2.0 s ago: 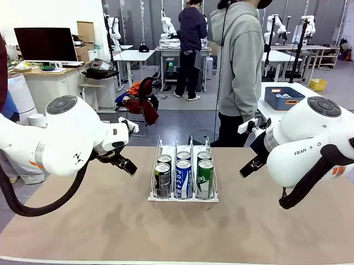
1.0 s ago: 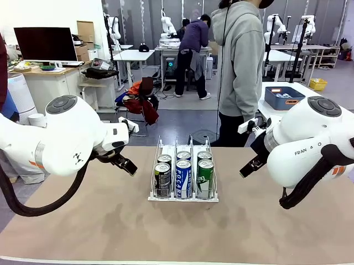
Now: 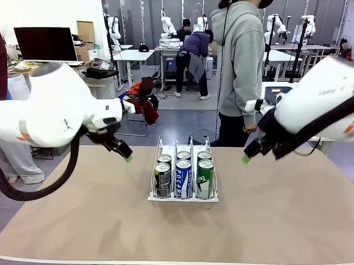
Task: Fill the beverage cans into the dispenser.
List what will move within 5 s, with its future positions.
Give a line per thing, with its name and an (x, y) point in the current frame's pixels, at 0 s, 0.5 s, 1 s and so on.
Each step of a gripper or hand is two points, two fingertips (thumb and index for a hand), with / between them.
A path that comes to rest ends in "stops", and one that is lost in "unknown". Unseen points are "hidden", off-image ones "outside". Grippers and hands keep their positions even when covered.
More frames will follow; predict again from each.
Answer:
robot's left gripper: (129, 159)/(112, 149) (114, 129)/(98, 118) (117, 134)/(101, 123) (116, 123)/(103, 113) (103, 81)/(96, 75) (99, 65)/(91, 58) (99, 66)/(92, 60) (100, 66)/(92, 60) (100, 66)/(92, 60) (101, 37)/(96, 37) (101, 18)/(93, 19)
robot's right gripper: (263, 152)/(245, 159) (276, 121)/(259, 124) (274, 122)/(257, 125) (277, 110)/(261, 112) (276, 76)/(262, 73) (280, 52)/(267, 46) (288, 41)/(277, 37) (300, 31)/(293, 29) (300, 32)/(293, 30) (308, 27)/(300, 23) (315, 23)/(306, 20)

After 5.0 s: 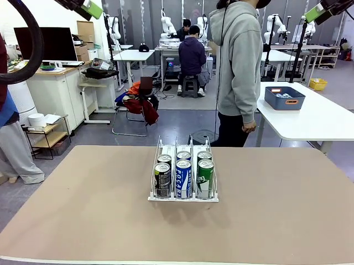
black Pepsi can: (280, 98) (280, 98) (280, 98) (280, 98) (280, 98) hidden hidden hidden (258, 96) (229, 102) (194, 102)
blue plastic bin: (284, 98) (284, 98) (284, 98) (284, 98) (284, 98) (284, 98) (283, 98) (277, 98) (266, 97) (236, 103) (197, 104)
blue and white can: (287, 98) (287, 98) (287, 98) (287, 98) (287, 98) hidden hidden hidden (266, 97) hidden hidden
hand on the left: (255, 130)/(251, 132) (255, 130)/(250, 132) (255, 130)/(250, 132) (254, 130)/(250, 132) (254, 130)/(250, 132) (281, 112)/(276, 116) (295, 101)/(290, 106) (283, 100)/(277, 105) (258, 99)/(254, 105) (210, 96)/(211, 105) (168, 95)/(164, 102)
hand on the right: outside outside outside outside outside outside outside outside (270, 86)/(274, 86) (254, 92)/(259, 92) (224, 93)/(230, 97)
robot's right gripper: (315, 23)/(306, 20) (314, 23)/(305, 20) (317, 25)/(308, 22) (325, 20)/(317, 20) stops

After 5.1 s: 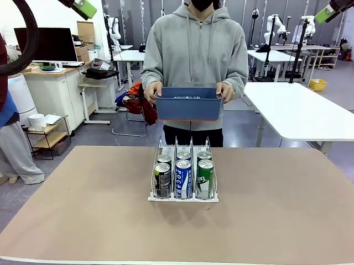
black Pepsi can: (187, 102) (181, 103) (187, 103) (189, 100) (189, 97) (185, 68) (173, 47) (144, 55) (121, 62) (121, 66) (120, 69)
blue plastic bin: (189, 104) (183, 106) (189, 105) (194, 103) (192, 101) (194, 103) (191, 103) (191, 102) (193, 101) (199, 103) (197, 105)
hand on the left: (160, 95)/(155, 102) (152, 98)/(149, 104) (159, 96)/(154, 103) (183, 94)/(187, 96) (185, 93)/(189, 96) (182, 65)/(186, 73) (170, 50)/(172, 57) (151, 58)/(137, 62) (135, 65)/(109, 66) (136, 68)/(110, 69) (135, 70)/(109, 72)
hand on the right: (218, 93)/(224, 98) (212, 95)/(218, 99) (214, 91)/(224, 107) (217, 88)/(228, 103) (217, 87)/(226, 103) (217, 88)/(228, 104) (215, 89)/(226, 105) (216, 88)/(226, 103) (218, 87)/(228, 103) (223, 91)/(232, 105) (222, 92)/(230, 108)

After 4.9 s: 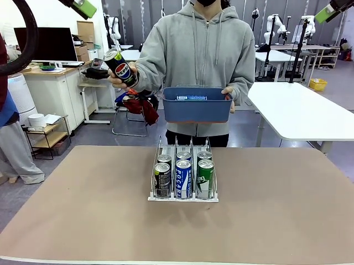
black Pepsi can: (121, 68) (120, 69) (118, 70) (115, 71) (113, 72) (112, 71) (112, 70) stops
hand on the left: (136, 70)/(110, 72) (134, 71)/(108, 73) (133, 72)/(106, 74) (131, 74)/(104, 75) (130, 75)/(103, 75) (128, 74)/(102, 75) (126, 70)/(101, 72) stops
robot's left gripper: (94, 16)/(90, 17) (96, 28)/(89, 25) (103, 45)/(93, 38) (107, 53)/(97, 44) (108, 54)/(98, 45) (112, 61)/(102, 52) (111, 65)/(100, 56) (110, 69)/(99, 60) (113, 70)/(101, 60) (113, 70)/(106, 65) (113, 69)/(105, 64)

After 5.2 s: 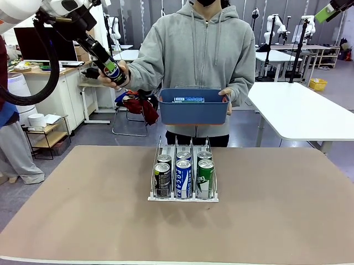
black Pepsi can: (111, 68) (111, 68) (111, 69) (111, 70) (111, 70) (111, 72) (116, 82) (121, 99) (122, 109) (122, 115) (147, 143)
blue plastic bin: (194, 106) (194, 106) (194, 106) (191, 106) (189, 105) (191, 104) (196, 103) (199, 102) (200, 100) (201, 99) (202, 99)
blue and white can: (189, 102) (189, 102) (188, 102) (186, 102) (184, 100) (186, 99) (191, 99) (195, 98) hidden hidden (197, 97)
hand on the left: (124, 68)/(100, 71) (124, 68)/(100, 71) (124, 69)/(100, 72) (123, 67)/(97, 73) (132, 73)/(110, 89) (153, 92)/(147, 117) (160, 92)/(159, 112) (164, 91)/(166, 107) (166, 88)/(167, 105) (167, 86)/(168, 103) (169, 86)/(170, 103)
hand on the right: (218, 93)/(227, 110) (218, 93)/(227, 110) (218, 93)/(227, 111) (216, 92)/(225, 110) (214, 91)/(224, 109) (216, 90)/(225, 107) (224, 89)/(230, 105) (229, 87)/(232, 103) (229, 86)/(233, 103) stops
robot's left gripper: (112, 69)/(105, 63) (113, 69)/(105, 64) (113, 69)/(105, 64) (113, 70)/(105, 64) (113, 70)/(105, 64) (113, 70)/(105, 64) (113, 73)/(105, 68) (124, 96)/(115, 89) (121, 116)/(115, 108) (125, 115)/(118, 108) (155, 143)/(145, 135)

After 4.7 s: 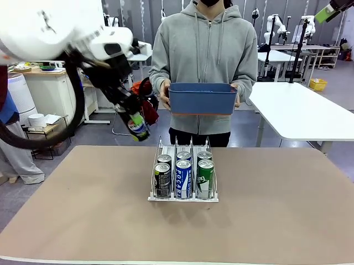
black Pepsi can: (134, 122) (156, 156) (155, 171) (155, 171) (156, 176) (152, 174) (155, 173) (157, 173) (159, 173) (161, 173) (162, 174)
black Pepsi can: (162, 180) (162, 180) (162, 180) (162, 180) (162, 180) (165, 179) (166, 177) (166, 175) (166, 173) stops
black Pepsi can: (164, 170) (164, 170) (164, 170) (164, 170) (164, 170) (164, 169) (165, 168) (165, 166) (165, 164) stops
robot's left gripper: (136, 121)/(127, 114) (161, 160)/(151, 150) (159, 175)/(151, 164) (159, 174)/(152, 163) (160, 180)/(153, 169) (157, 178)/(149, 168) (160, 177)/(151, 166) (167, 180)/(158, 170) (164, 176)/(155, 167) (167, 176)/(159, 167) (168, 179)/(160, 170)

